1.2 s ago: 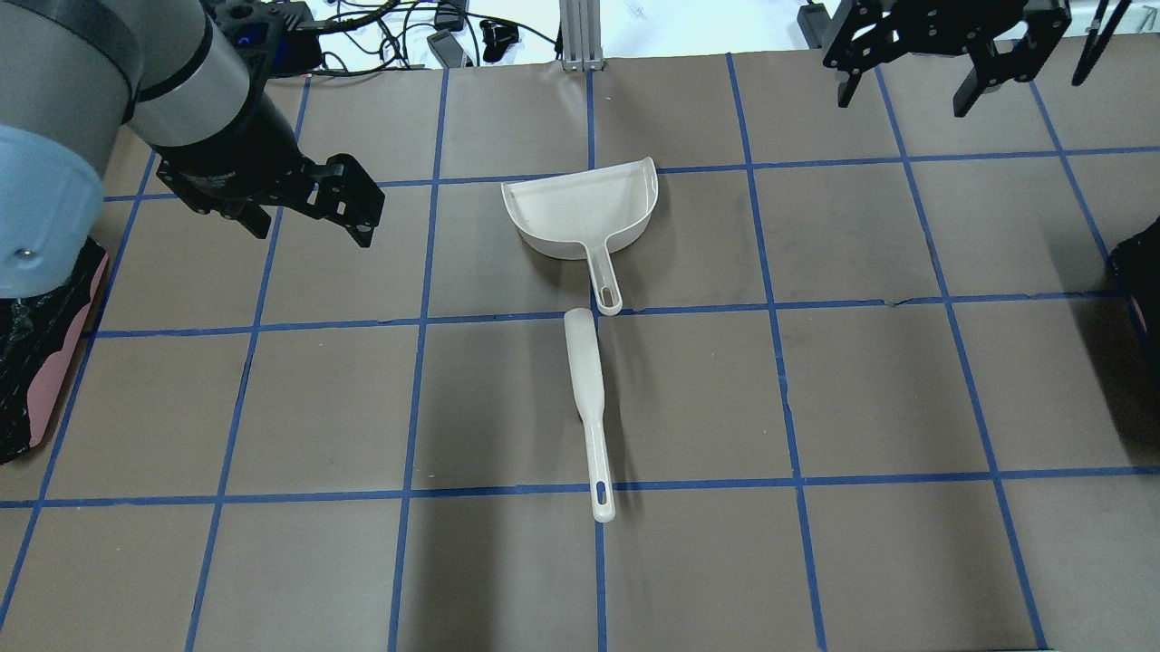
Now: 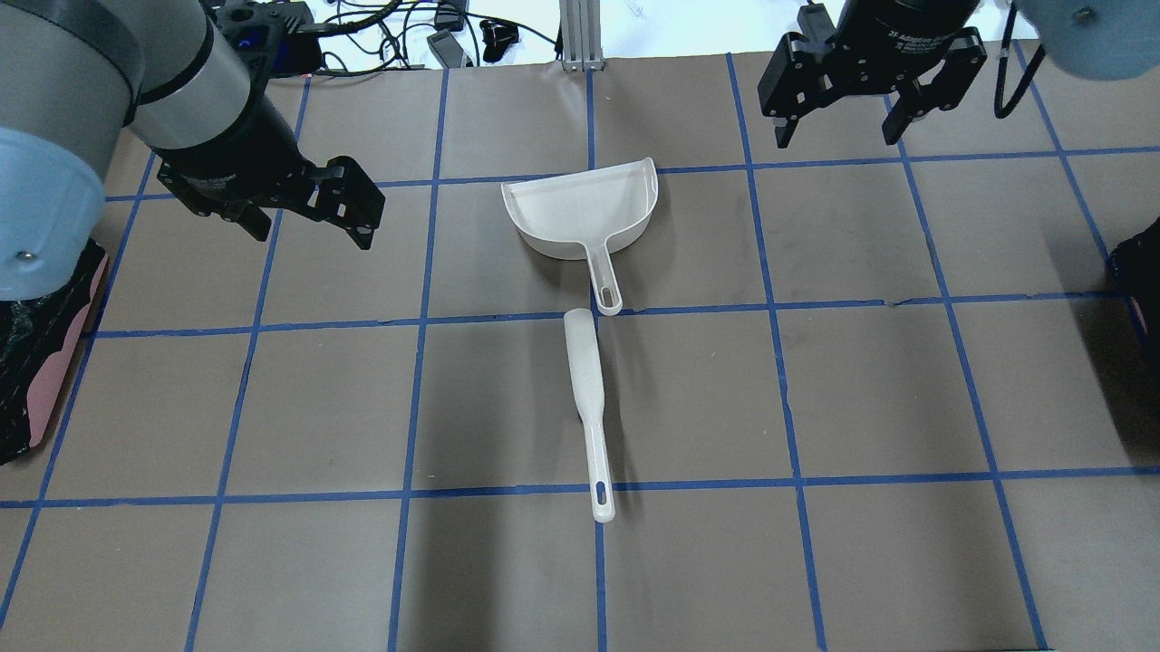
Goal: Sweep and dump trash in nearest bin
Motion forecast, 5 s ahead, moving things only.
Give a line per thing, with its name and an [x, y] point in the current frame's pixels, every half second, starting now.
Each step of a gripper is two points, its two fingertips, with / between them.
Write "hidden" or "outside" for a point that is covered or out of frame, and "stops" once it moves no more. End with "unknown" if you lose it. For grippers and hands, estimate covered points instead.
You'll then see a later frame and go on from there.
robot's left gripper: [269, 233]/[365, 240] [269, 229]/[365, 236] [269, 230]/[364, 237] [269, 232]/[364, 239] [268, 233]/[363, 241] [267, 234]/[362, 241] [269, 239]/[364, 247] [256, 231]/[353, 238] [230, 225]/[328, 229] [215, 228]/[313, 229] [217, 229]/[314, 230]

